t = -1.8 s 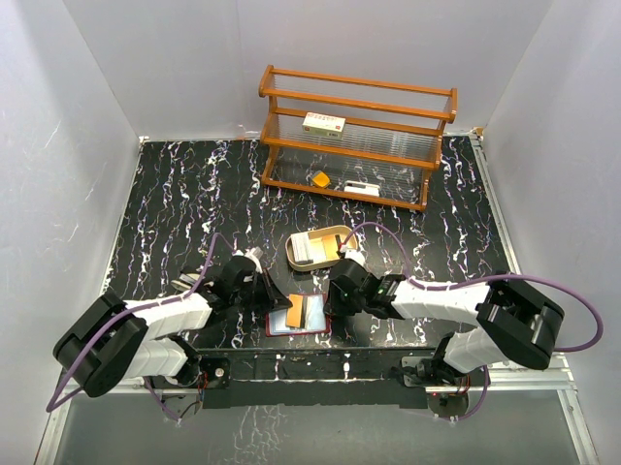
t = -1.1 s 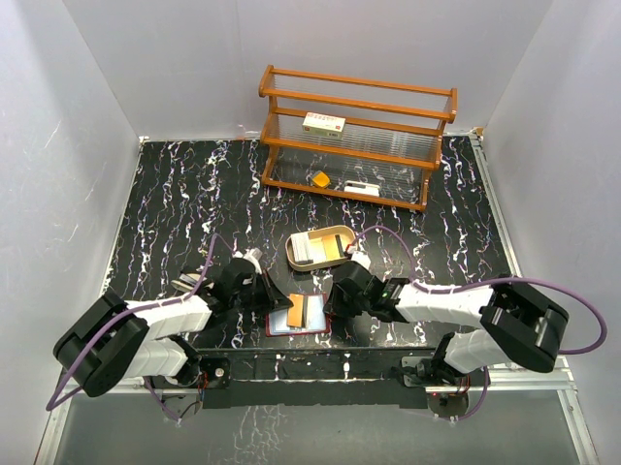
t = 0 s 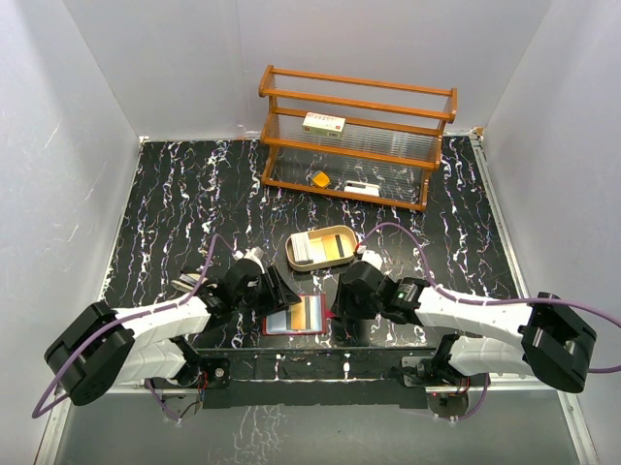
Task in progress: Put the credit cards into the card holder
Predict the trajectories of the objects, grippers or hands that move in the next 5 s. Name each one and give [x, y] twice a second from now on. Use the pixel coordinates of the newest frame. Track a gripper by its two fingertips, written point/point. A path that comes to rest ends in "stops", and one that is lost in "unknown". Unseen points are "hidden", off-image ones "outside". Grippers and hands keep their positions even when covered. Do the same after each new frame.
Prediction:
red card holder: [294, 315] [294, 315] [296, 315] [300, 316] [306, 316] stops
orange card with black stripe: [302, 314] [304, 314] [309, 314] [314, 314] [319, 314] stops
robot's left gripper: [287, 305]/[299, 299] [291, 305]/[303, 299] [298, 307]/[310, 301] [302, 310]/[314, 304] [288, 310]/[302, 304] [271, 312]/[289, 305] [275, 304]/[289, 295] [277, 309]/[290, 299] [280, 310]/[294, 300] [283, 310]/[295, 302] [288, 307]/[295, 302]
robot's right gripper: [333, 310]/[348, 311] [332, 310]/[341, 310] [331, 311]/[336, 311] [335, 310]/[338, 311] [346, 309]/[351, 309] [331, 298]/[341, 298] [307, 306]/[315, 306] [304, 309]/[310, 309] stops

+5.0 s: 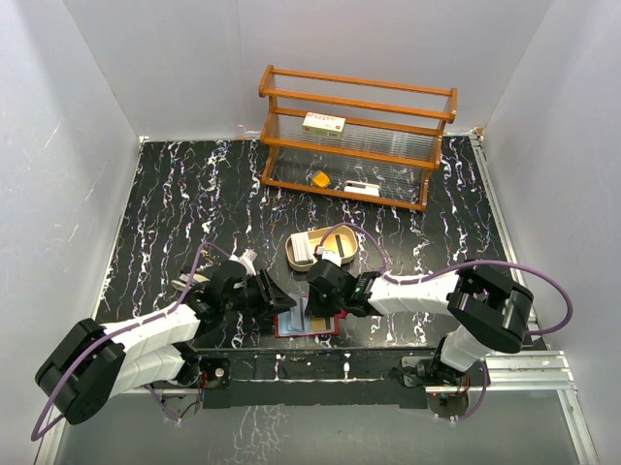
robot's left gripper: [289, 307]/[295, 302] [292, 305]/[296, 302] [294, 310]/[302, 303] [303, 309]/[312, 302] [305, 310]/[308, 309] [292, 307]/[300, 304] [271, 305]/[286, 299] [267, 306]/[283, 300] [259, 294]/[273, 284] [260, 264]/[271, 253] [273, 261]/[283, 252]
robot's right gripper: [306, 312]/[308, 312] [305, 312]/[308, 312] [305, 310]/[310, 309] [310, 301]/[315, 301] [317, 301]/[323, 301] [324, 295]/[337, 295] [318, 264]/[336, 262] [303, 249]/[326, 248] [292, 248]/[315, 248] stops

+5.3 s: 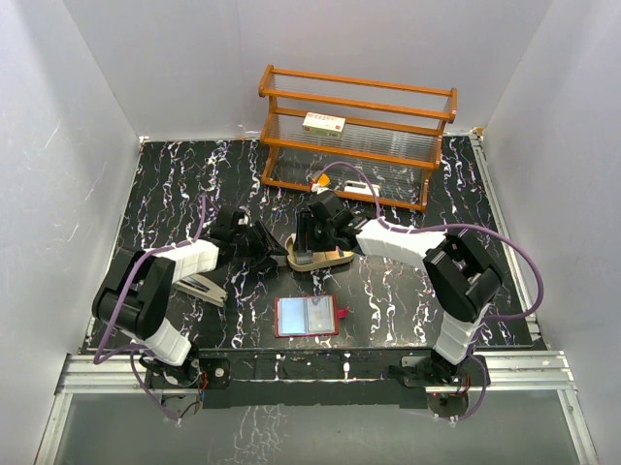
orange card with black stripe: hidden hidden [307, 246] [311, 244] [326, 260] [330, 292] [325, 308] [321, 317] stops
robot's left gripper: [276, 262]/[286, 253] [279, 262]/[289, 253] [279, 263]/[289, 254] [268, 259]/[279, 250] [256, 271]/[269, 263] [260, 304]/[271, 296] [265, 321]/[276, 313] [275, 324]/[279, 321] stops
robot's right gripper: [295, 248]/[310, 247] [294, 244]/[309, 244] [303, 242]/[306, 242] [313, 241]/[315, 240] [331, 257]/[333, 257] [336, 292]/[338, 292] [326, 309]/[328, 309] [327, 316]/[330, 316] [328, 319]/[331, 320] [326, 319]/[329, 319] [324, 315]/[327, 315]

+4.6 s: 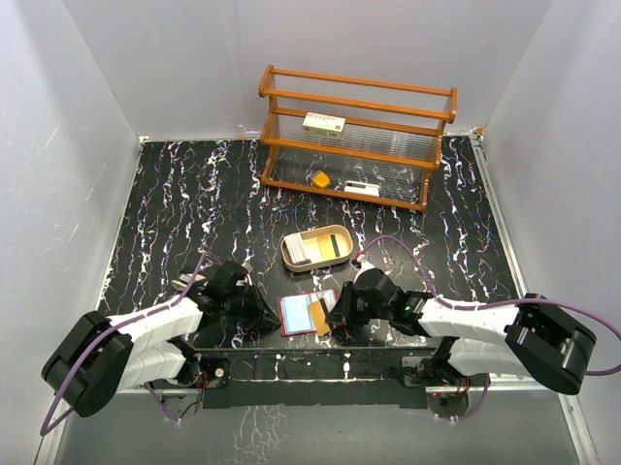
orange card with black stripe: [321, 317] [319, 314] [314, 310] [310, 306] [307, 304] [307, 307] [307, 310] [306, 312] stops
robot's right gripper: [326, 319]/[328, 319] [324, 314]/[327, 314] [320, 317]/[322, 317] [316, 306]/[318, 306] [314, 306]/[317, 306] [316, 310]/[319, 310] [312, 314]/[318, 315] [317, 312]/[331, 312] [305, 310]/[321, 310] [299, 312]/[314, 312] [298, 310]/[314, 309]

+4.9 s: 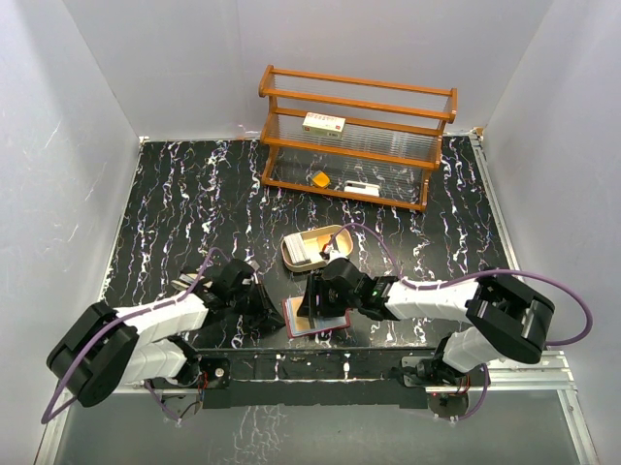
robot's left gripper: [282, 321]/[283, 320] [263, 304]/[278, 297] [247, 305]/[277, 294] stops
robot's right gripper: [298, 312]/[313, 312] [291, 277]/[311, 274] [288, 246]/[312, 243] [288, 249]/[311, 245] [289, 249]/[307, 246] [293, 247]/[308, 245] [290, 246]/[307, 244] [297, 244]/[304, 243] [301, 242]/[305, 242] [298, 243]/[312, 242] [283, 251]/[309, 248]

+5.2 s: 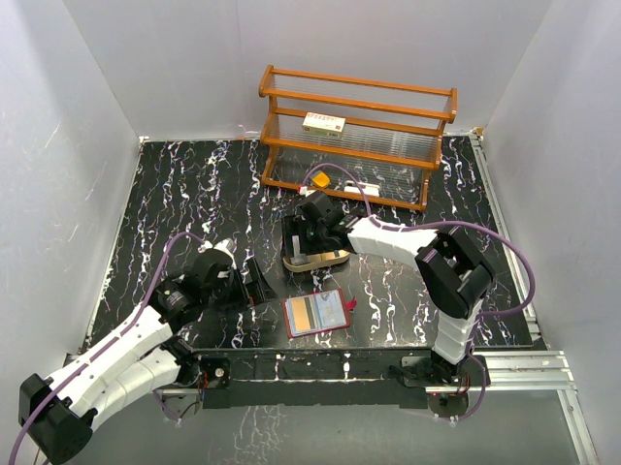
silver-white card: hidden hidden hidden hidden [301, 248] [307, 246] [313, 251] [310, 259] [308, 262] [301, 278] [297, 299]
robot's left gripper: [247, 306]/[277, 295] [247, 306]/[276, 296] [247, 306]/[277, 296] [247, 306]/[277, 295] [250, 306]/[279, 296] [259, 301]/[285, 291] [275, 289]/[290, 276] [290, 269]/[297, 260] [298, 260]/[298, 259] [293, 276]/[293, 275] [290, 295]/[291, 295]
robot's right gripper: [283, 254]/[309, 250] [286, 254]/[306, 251] [288, 252]/[304, 250] [292, 250]/[300, 249] [298, 246]/[302, 246] [309, 249]/[311, 249] [315, 254]/[317, 254] [313, 259]/[314, 259] [310, 263]/[311, 263] [316, 270]/[327, 273] [340, 281]/[359, 284]

